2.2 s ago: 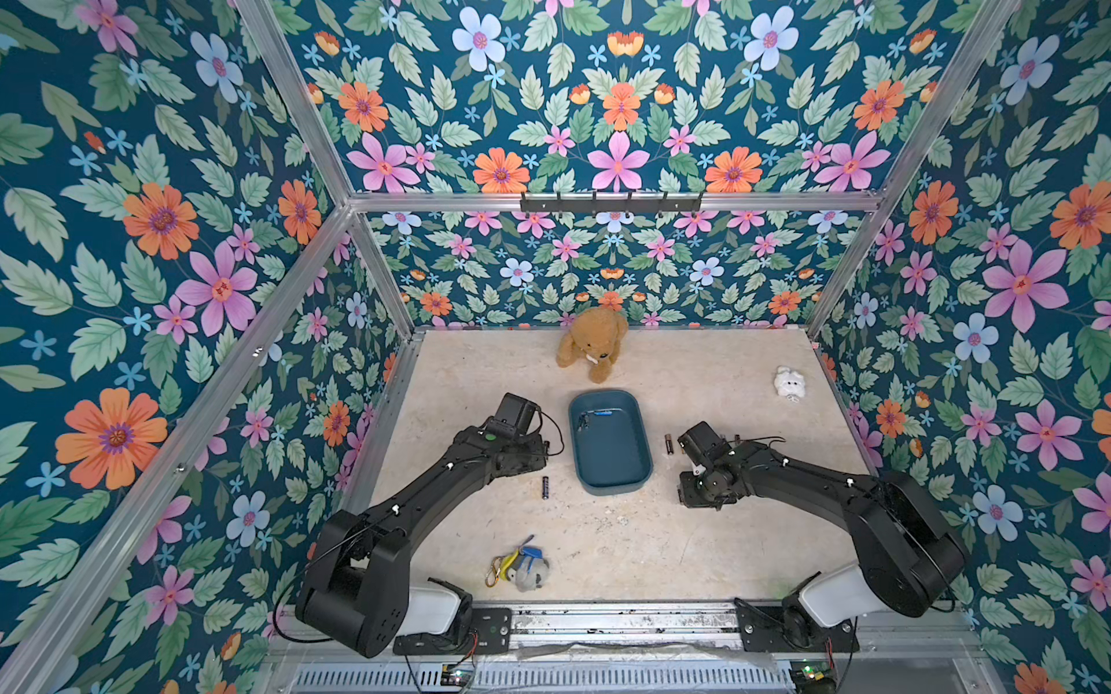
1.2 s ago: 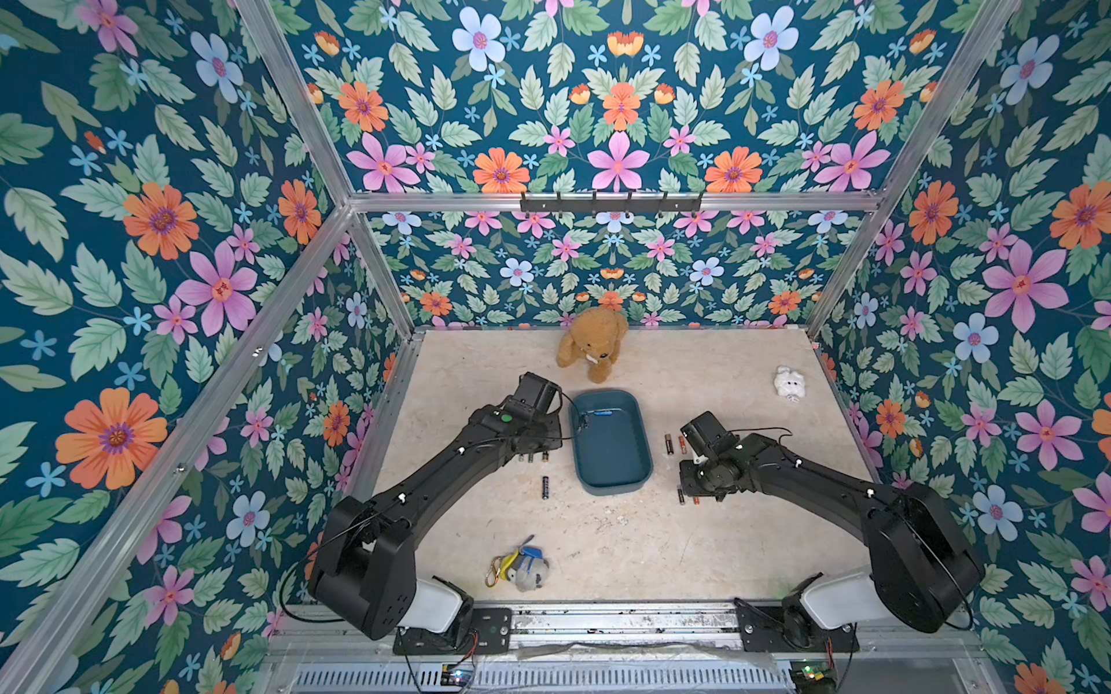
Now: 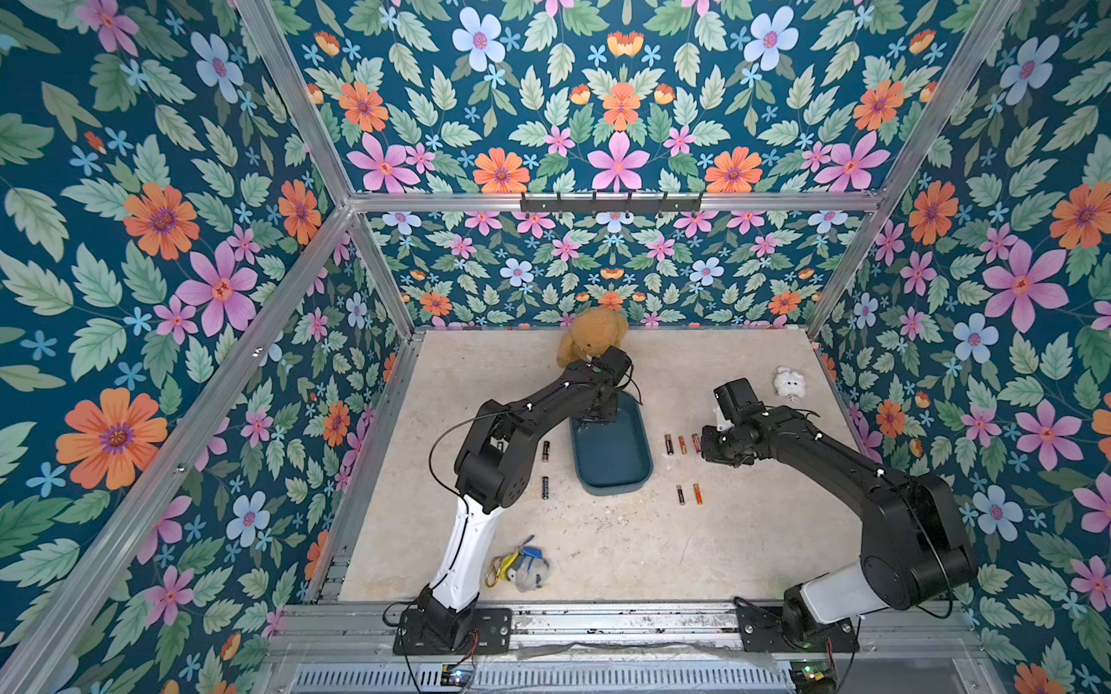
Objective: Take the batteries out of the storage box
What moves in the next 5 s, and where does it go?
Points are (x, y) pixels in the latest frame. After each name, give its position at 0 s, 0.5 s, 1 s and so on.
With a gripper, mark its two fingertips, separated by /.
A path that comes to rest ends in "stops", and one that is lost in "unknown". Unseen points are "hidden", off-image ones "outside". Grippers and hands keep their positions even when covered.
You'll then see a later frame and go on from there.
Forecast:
left gripper: (594, 416)/(606, 420) (592, 418)/(604, 422) (594, 418)/(601, 422) (595, 417)/(602, 420) (591, 418)/(598, 422) (577, 434)/(584, 437) (557, 457)/(564, 460) (537, 480)/(544, 483) (529, 491)/(536, 494) stops
right gripper: (710, 456)/(722, 453) (710, 455)/(722, 451) (708, 453)/(720, 449) (706, 449)/(718, 446) (700, 446)/(712, 442) (692, 443)/(704, 440) (685, 442)/(697, 439) (678, 441)/(690, 438) stops

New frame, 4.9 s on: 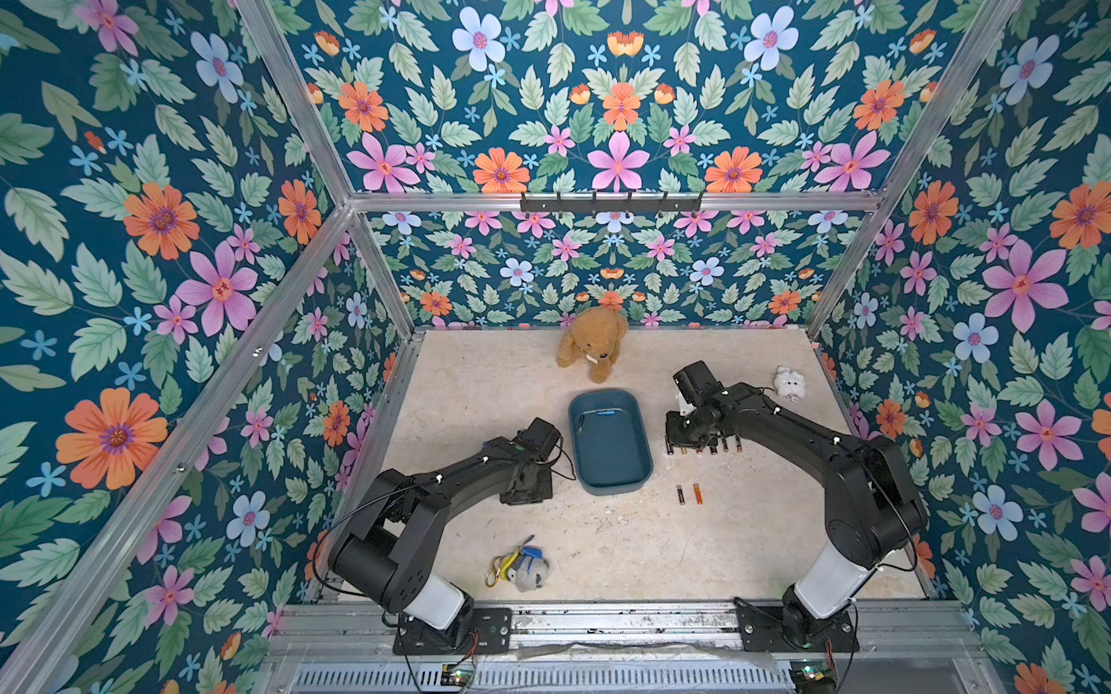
right gripper: (673, 441)/(686, 437) (673, 437)/(685, 434) (665, 415)/(677, 412) (619, 420)/(631, 416) (592, 423)/(604, 419) (583, 424)/(596, 420) (578, 425)/(590, 421) (576, 423)/(587, 420) (578, 425)/(585, 422) (585, 427)/(592, 423) (591, 429)/(598, 425)

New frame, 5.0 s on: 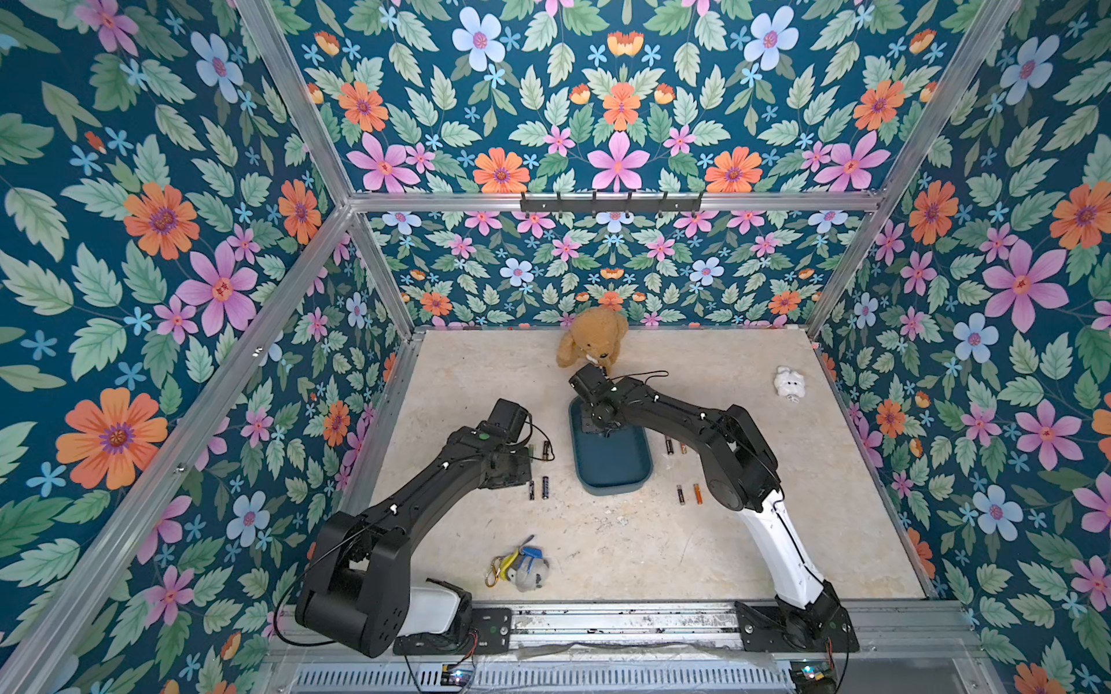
left gripper: (512, 477)/(524, 481) (512, 471)/(524, 475) (512, 467)/(525, 470) (513, 467)/(526, 470) (515, 467)/(527, 470) (516, 467)/(528, 470) (516, 467)/(528, 470) (517, 465)/(529, 468) (521, 461)/(533, 464) (539, 448)/(551, 452) (557, 435)/(569, 440)
right gripper: (590, 429)/(597, 425) (603, 430)/(610, 427) (619, 436)/(626, 432) (649, 456)/(656, 452) (679, 475)/(686, 472) (703, 491)/(710, 488) (705, 493)/(712, 489) (704, 493)/(714, 489) (703, 491)/(715, 487) (701, 481)/(713, 477) (700, 470)/(712, 467)

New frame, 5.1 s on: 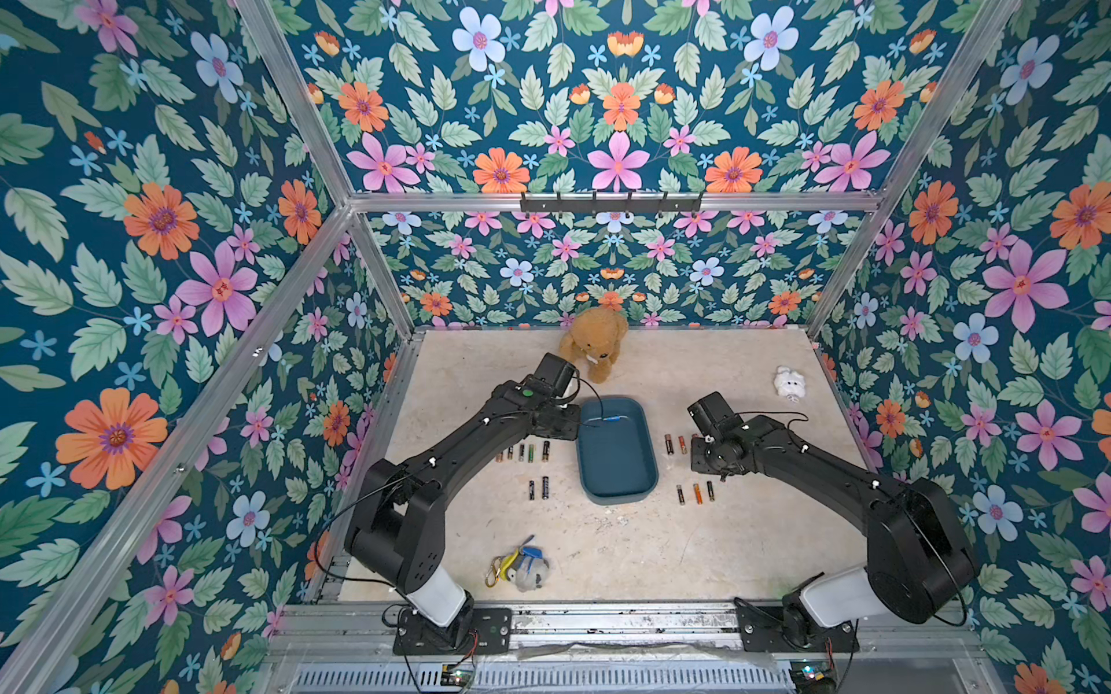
left gripper: (561, 432)/(573, 437) (583, 429)/(595, 434) (601, 427)/(613, 432) (604, 427)/(617, 433) (608, 427)/(620, 434) stops

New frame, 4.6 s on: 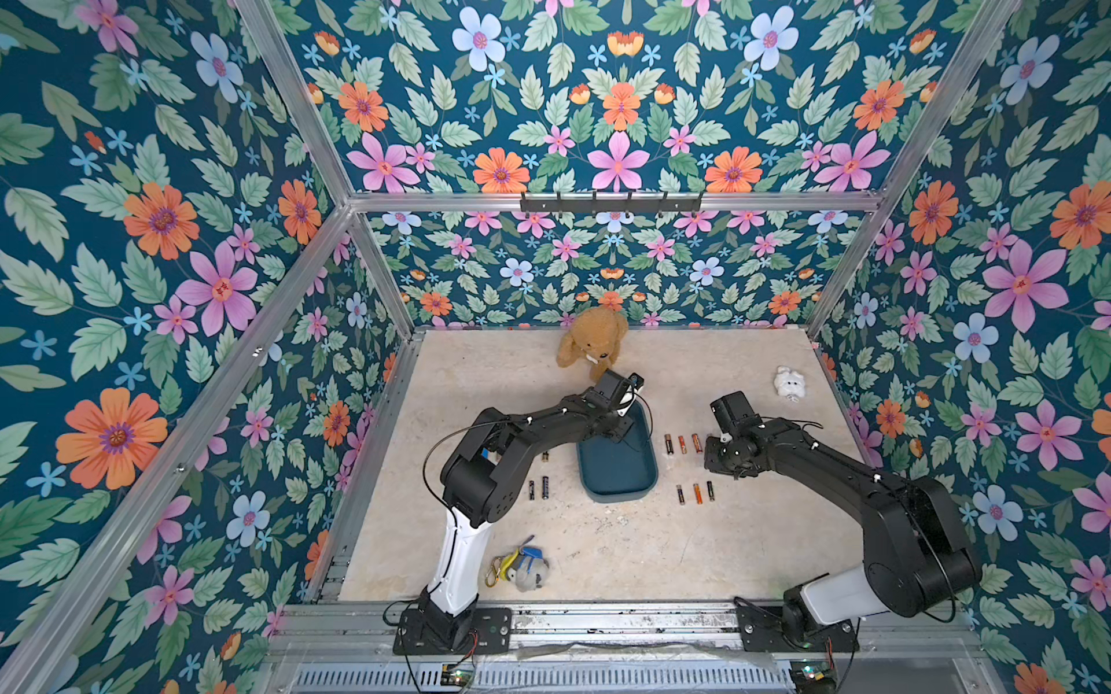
left gripper: (614, 427)/(625, 434) (616, 427)/(624, 434) (614, 429)/(621, 434) (616, 427)/(623, 433) (616, 426)/(623, 431) (614, 425)/(621, 430) (564, 431)/(571, 435) (536, 450)/(543, 453) (523, 477)/(530, 480) (516, 493)/(523, 496) (516, 492)/(523, 496)

